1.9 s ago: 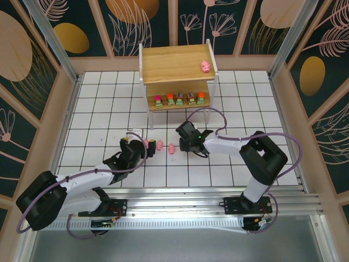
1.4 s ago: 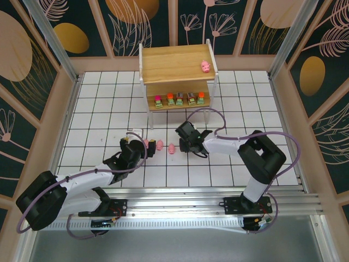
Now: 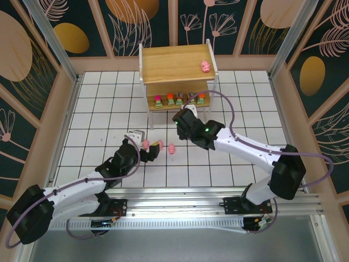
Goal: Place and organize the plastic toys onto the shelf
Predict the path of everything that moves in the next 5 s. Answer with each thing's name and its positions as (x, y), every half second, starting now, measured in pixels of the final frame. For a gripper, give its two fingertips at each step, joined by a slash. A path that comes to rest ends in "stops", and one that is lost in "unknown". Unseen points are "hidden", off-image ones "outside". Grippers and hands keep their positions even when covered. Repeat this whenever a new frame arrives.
robot's right gripper: (183, 128)/(188, 127) (187, 117)/(192, 117) (190, 97)/(196, 96) (192, 75)/(198, 75) (191, 69)/(197, 68) (193, 70)/(199, 69) (193, 69)/(202, 69) (192, 66)/(202, 66) (196, 64)/(207, 64) (188, 82)/(199, 80) (187, 107)/(197, 105)

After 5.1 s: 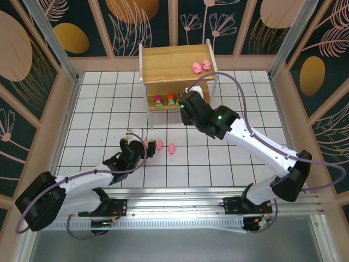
robot's right gripper: (186, 111)/(195, 109) (177, 124)/(186, 123) (170, 136)/(179, 135) (167, 143)/(176, 141) (167, 147)/(175, 146) (167, 149)/(176, 148) (168, 151)/(176, 149) (168, 149)/(175, 148) (169, 149)/(176, 148) (171, 148)/(178, 146) (171, 139)/(178, 137)

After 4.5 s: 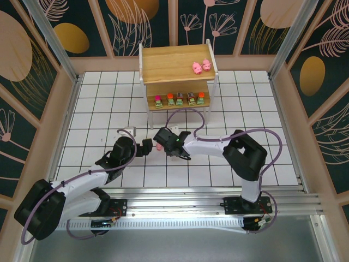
robot's left gripper: (130, 139)/(148, 139) (133, 138)/(150, 139) (135, 139)/(152, 141) (138, 138)/(155, 141) (144, 139)/(160, 145) (143, 139)/(160, 145) stops
robot's right gripper: (172, 148)/(178, 146) (171, 139)/(178, 137) (172, 125)/(179, 124) (173, 111)/(181, 110) (180, 89)/(189, 88) (187, 67)/(196, 66) (183, 69)/(191, 68) stops

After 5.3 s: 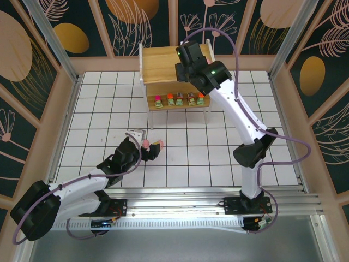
robot's left gripper: (140, 138)/(157, 143) (137, 138)/(155, 142) (132, 138)/(151, 140) (132, 140)/(150, 141) (135, 142)/(149, 142) (137, 142)/(149, 142) (138, 143)/(150, 143) (140, 145)/(149, 145) (141, 144)/(148, 144) (142, 142)/(148, 142) (143, 131)/(148, 130)
robot's right gripper: (182, 70)/(193, 68) (183, 67)/(196, 65) (184, 88)/(196, 85) (193, 121)/(203, 119) (198, 140)/(206, 139) (202, 144)/(209, 143) (202, 144)/(209, 143) (203, 144)/(209, 143) (203, 144)/(208, 143) (203, 144)/(208, 143) (201, 146)/(208, 145)

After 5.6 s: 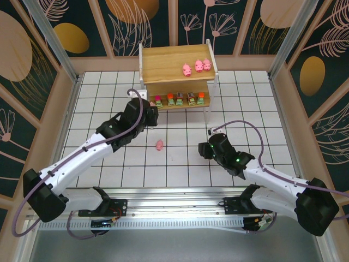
pink toy pig: (151, 106) (159, 87) (164, 67) hidden hidden hidden hidden (156, 70) stops
robot's left gripper: (149, 109)/(154, 109) (157, 89)/(162, 89) (161, 70)/(167, 70) (155, 68)/(162, 68) (150, 70)/(158, 70) (150, 70)/(161, 70) (148, 70)/(160, 70) (145, 68)/(159, 68) (130, 88)/(144, 89) (128, 114)/(142, 115) (121, 130)/(134, 128)
robot's right gripper: (201, 145)/(210, 144) (201, 145)/(209, 144) (201, 145)/(209, 144) (201, 145)/(209, 144) (201, 145)/(209, 144) (201, 145)/(209, 144) (201, 145)/(209, 144) (192, 144)/(202, 142) (177, 144)/(187, 142) (162, 147)/(172, 145) (155, 148)/(166, 146)

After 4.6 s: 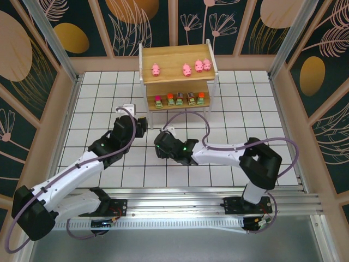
robot's left gripper: (127, 117)/(141, 118) (120, 131)/(134, 129) (117, 132)/(130, 129) (114, 132)/(128, 129) (115, 133)/(128, 129) (115, 134)/(129, 130) (115, 134)/(129, 131) (119, 135)/(133, 132) (125, 133)/(139, 132) (129, 133)/(143, 133) (130, 134)/(144, 134)
robot's right gripper: (160, 148)/(170, 145) (154, 148)/(165, 146) (154, 146)/(165, 145) (154, 145)/(164, 144) (156, 146)/(163, 145) (156, 146)/(163, 144) (157, 146)/(163, 144) (158, 142)/(164, 140) (162, 133)/(169, 132) (162, 114)/(169, 113) (167, 89)/(174, 89)

